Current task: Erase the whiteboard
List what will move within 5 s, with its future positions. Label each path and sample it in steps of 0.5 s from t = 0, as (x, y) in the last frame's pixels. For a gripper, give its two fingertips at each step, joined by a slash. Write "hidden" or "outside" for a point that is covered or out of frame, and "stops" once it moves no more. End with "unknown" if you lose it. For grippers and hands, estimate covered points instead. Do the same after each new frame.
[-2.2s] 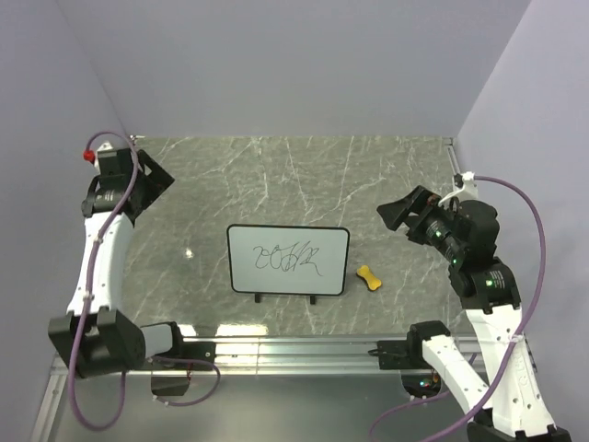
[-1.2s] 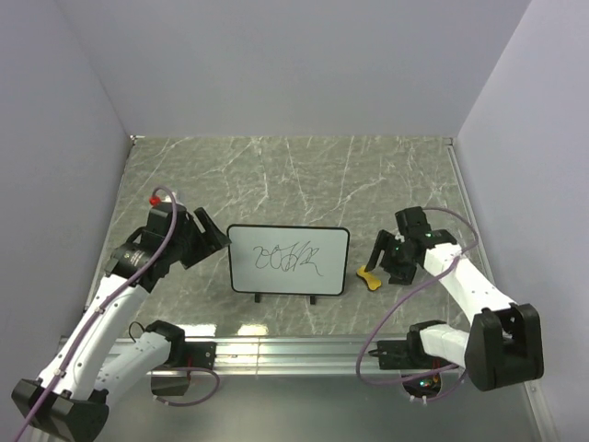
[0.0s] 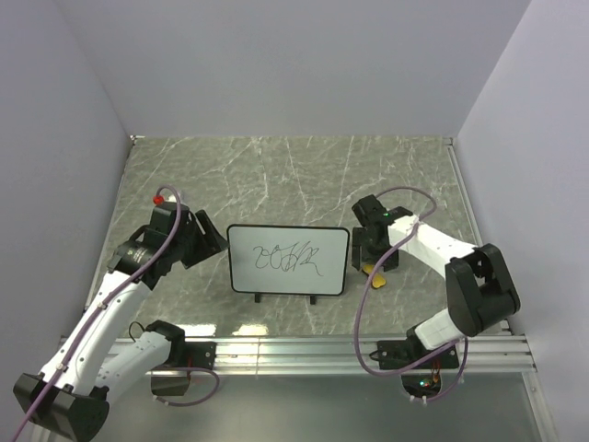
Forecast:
black-framed whiteboard: (288, 260) (288, 260) (288, 260) (290, 259) (295, 259) (302, 260) (307, 259) (309, 256) stops
yellow bone-shaped eraser: (374, 276) (373, 276) (373, 271) (385, 258) (385, 262) (361, 264) (311, 267) (275, 266) (285, 272) (287, 275) (282, 263)
robot's left gripper: (208, 254)/(227, 244) (205, 256)/(224, 246) (204, 254)/(227, 244) (222, 229)/(242, 225) (243, 225)/(252, 225) (249, 239)/(255, 239) (255, 251)/(258, 251) (258, 255)/(262, 254) (255, 260)/(259, 260) stops
robot's right gripper: (360, 268)/(383, 269) (361, 276)/(376, 276) (368, 274)/(376, 275) (380, 254)/(390, 256) (383, 262)/(392, 264) (359, 258)/(367, 259) (303, 270)/(312, 269) (267, 257)/(276, 255) (282, 265)/(290, 264) (290, 273)/(298, 273) (266, 250)/(274, 249)

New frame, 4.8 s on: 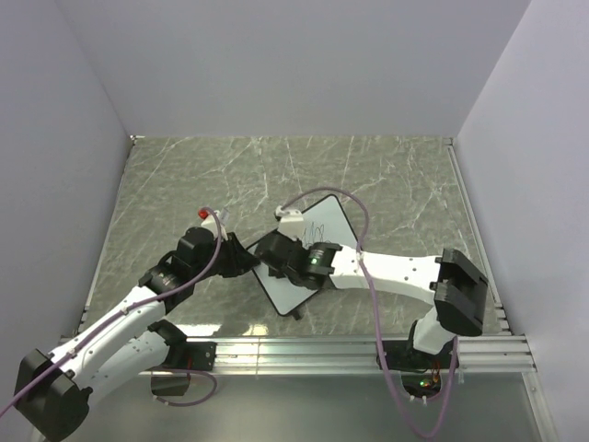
yellow bone-shaped eraser: (277, 268) (288, 257) (303, 271) (284, 241) (304, 247) (290, 234) (310, 253) (322, 270) (300, 248) (297, 249) (313, 261)
robot's right gripper: (272, 261)/(281, 260) (283, 250)/(291, 250) (304, 273)/(312, 273) (280, 226)/(288, 226) (305, 255)/(312, 256) (288, 239)/(296, 239) (300, 237)/(307, 238) (317, 267)/(324, 267) (288, 239)/(296, 239) (291, 242)/(298, 242) (309, 258)/(316, 258)

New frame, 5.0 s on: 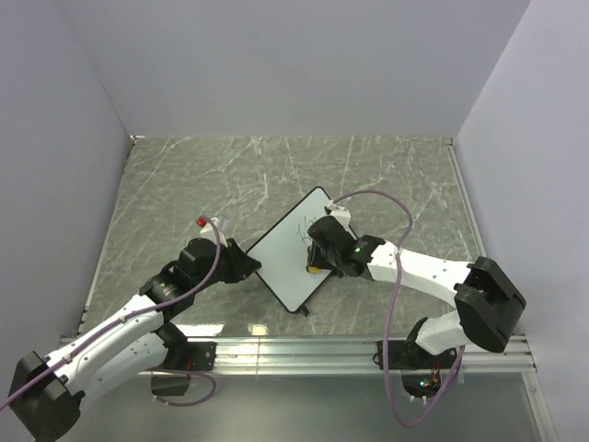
yellow bone-shaped eraser: (315, 262) (318, 258) (292, 218) (317, 244) (302, 213) (312, 222) (315, 227) (307, 210) (325, 225) (333, 228) (332, 224)
robot's right gripper: (310, 258)/(317, 259) (313, 255)/(321, 255) (287, 214)/(294, 215) (312, 242)/(319, 243) (297, 209)/(304, 210) (307, 221)/(313, 223) (312, 227)/(318, 230) (299, 205)/(305, 208) (326, 230)/(332, 233) (329, 225)/(335, 229) (323, 215)/(329, 219)

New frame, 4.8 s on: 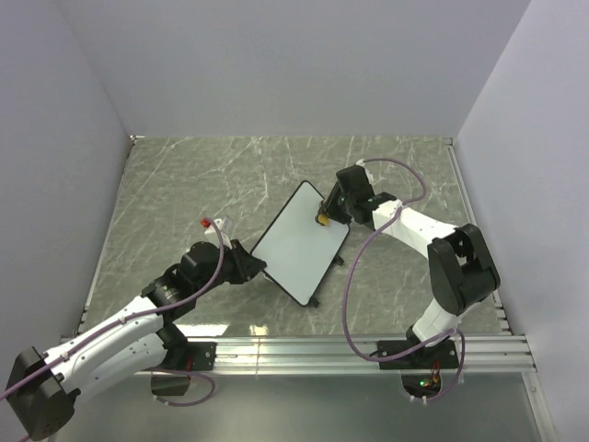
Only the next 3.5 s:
yellow bone-shaped eraser: (325, 214) (348, 247) (349, 239) (365, 252) (376, 266) (375, 272) stops
robot's left gripper: (261, 264)/(265, 263) (260, 266)/(263, 265) (258, 267)/(261, 267) (254, 271)/(263, 270) (243, 277)/(264, 275) (227, 254)/(254, 248) (218, 225)/(251, 221) (215, 213)/(249, 209)
robot's right gripper: (320, 211)/(326, 215) (343, 244)/(348, 247) (344, 235)/(350, 238) (370, 242)/(375, 246) (373, 263)/(379, 268) (365, 253)/(387, 268) (379, 220)/(405, 230) (393, 235)/(419, 240)

